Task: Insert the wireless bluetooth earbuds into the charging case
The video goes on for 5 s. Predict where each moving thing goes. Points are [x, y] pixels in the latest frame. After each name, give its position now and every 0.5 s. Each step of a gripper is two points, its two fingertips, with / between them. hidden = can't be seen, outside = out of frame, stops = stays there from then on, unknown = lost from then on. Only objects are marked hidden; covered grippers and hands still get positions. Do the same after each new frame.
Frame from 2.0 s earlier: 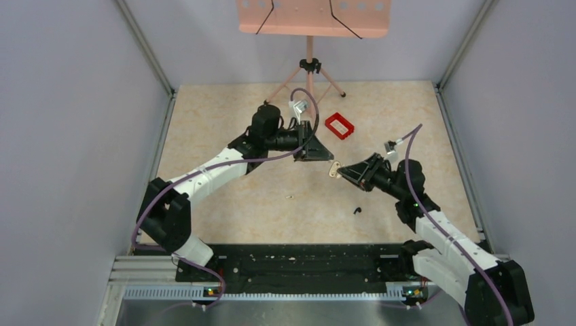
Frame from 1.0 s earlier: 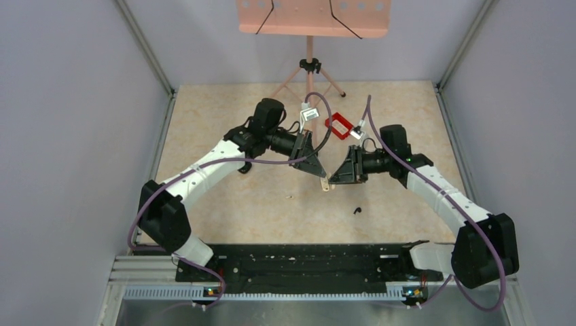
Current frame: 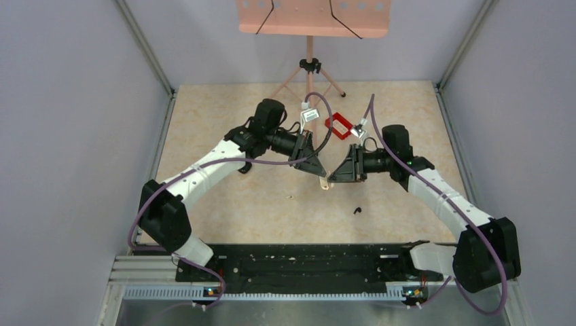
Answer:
beige charging case: [325, 183] [326, 174] [328, 165] [329, 159] [328, 158] [327, 157] [326, 157] [327, 159] [329, 166] stops
beige earbud: [325, 176] [326, 161] [327, 145] [326, 145] [326, 144] [328, 144] [331, 145] [335, 146] [336, 148] [336, 153] [336, 157]
robot's left gripper: [325, 173]/[326, 174] [322, 158]/[324, 158] [325, 144]/[327, 143] [325, 144]/[326, 143] [325, 142]/[327, 141] [326, 142]/[327, 141] [329, 144]/[331, 142] [333, 145]/[335, 144] [335, 147]/[337, 146] [333, 152]/[335, 152] [333, 154]/[335, 154]
robot's right gripper: [328, 179]/[329, 180] [330, 171]/[332, 172] [331, 164]/[333, 166] [331, 159]/[333, 161] [331, 158]/[332, 161] [332, 157]/[333, 160] [331, 156]/[332, 159] [333, 158]/[333, 161] [335, 165]/[335, 167] stops

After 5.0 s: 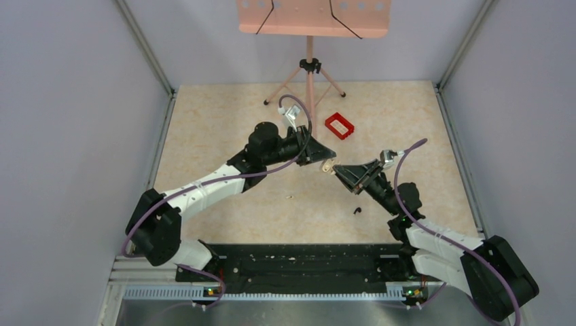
beige charging case: [328, 167] [328, 167] [328, 167] [327, 167] [327, 166] [327, 166] [327, 166] [327, 173] [326, 186] stops
beige earbud: [336, 158] [336, 159] [335, 159] [335, 159] [335, 159] [334, 159] [318, 184] [292, 213] [279, 215] stops
robot's left gripper: [334, 155]/[335, 154] [335, 156]/[336, 156] [334, 157]/[335, 156] [329, 156]/[333, 155] [327, 156]/[335, 155] [325, 156]/[334, 156] [320, 156]/[333, 155] [305, 153]/[320, 152] [272, 189]/[285, 188] [276, 215]/[283, 216] [278, 210]/[285, 213]
robot's right gripper: [334, 166]/[333, 167] [333, 166]/[333, 168] [333, 166]/[332, 168] [332, 163]/[332, 165] [332, 164]/[331, 166] [332, 164]/[331, 166] [332, 162]/[332, 164] [330, 168]/[331, 171] [329, 185]/[331, 188] stops

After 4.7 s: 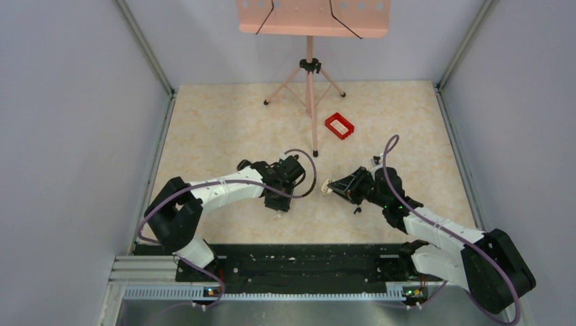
beige earbud: [279, 214] [280, 215] [280, 215] [280, 216] [280, 216] [279, 216] [278, 216] hidden hidden hidden [303, 205]
robot's left gripper: [278, 209]/[284, 211] [278, 212]/[284, 214] [277, 213]/[282, 215] [277, 215]/[283, 218] [277, 213]/[282, 215] [277, 213]/[281, 215] [275, 212]/[280, 214] [273, 211]/[279, 215] [275, 213]/[279, 215] [277, 213]/[280, 214] [287, 188]/[289, 188]

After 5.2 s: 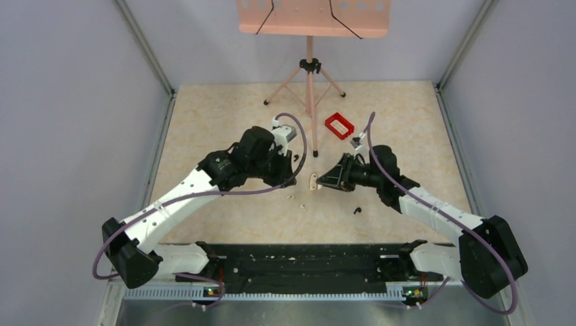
beige charging case: [314, 182] [334, 188] [338, 189] stops
robot's left gripper: [294, 181]/[296, 182] [298, 196]/[304, 198] [298, 207]/[307, 207] [300, 206]/[308, 203] [305, 209]/[311, 205] stops
robot's right gripper: [318, 180]/[320, 182] [336, 186]/[339, 188] [343, 188]/[346, 189] stops

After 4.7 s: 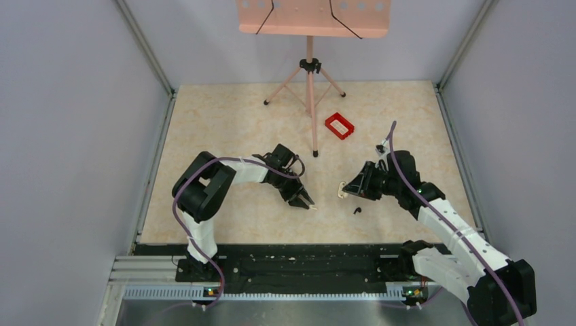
beige earbud: [312, 207] [313, 207] [314, 207] [310, 202] [298, 189] [299, 190] [300, 192] hidden hidden hidden [305, 184]
robot's left gripper: [308, 208]/[313, 204] [309, 208]/[313, 204] [311, 206]/[313, 204] [306, 200]/[308, 199] [297, 185]/[297, 185] [294, 177]/[300, 176] [291, 191]/[302, 191] [292, 189]/[299, 189] [294, 189]/[298, 189] [294, 187]/[295, 188] [298, 174]/[309, 176]
robot's right gripper: [345, 188]/[348, 190] [345, 188]/[348, 190] [345, 188]/[348, 190] [345, 189]/[348, 190] [337, 197]/[340, 199] [333, 195]/[337, 197] stops

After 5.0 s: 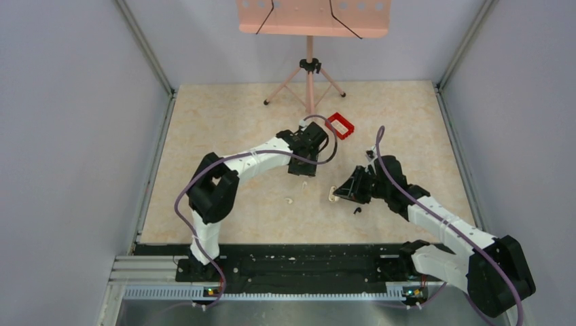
beige charging case: [333, 195] [333, 195] [334, 195] [332, 193] [322, 184] [321, 184] [323, 188] [323, 190] stops
beige earbud: [305, 184] [304, 184] [304, 184] [304, 176] hidden hidden [324, 177] stops
robot's left gripper: [299, 174]/[310, 176] [299, 182]/[308, 184] [303, 183]/[305, 184] [303, 163]/[305, 164] [303, 145]/[305, 145] [313, 149]/[315, 150] [324, 169]/[325, 171] [326, 175]/[326, 178] stops
robot's right gripper: [335, 193]/[338, 194] [335, 193]/[338, 195] [335, 193]/[339, 195] [335, 192]/[338, 194] [324, 182]/[327, 183] [328, 181]/[330, 182] [328, 183]/[330, 183] [327, 187]/[328, 188] stops

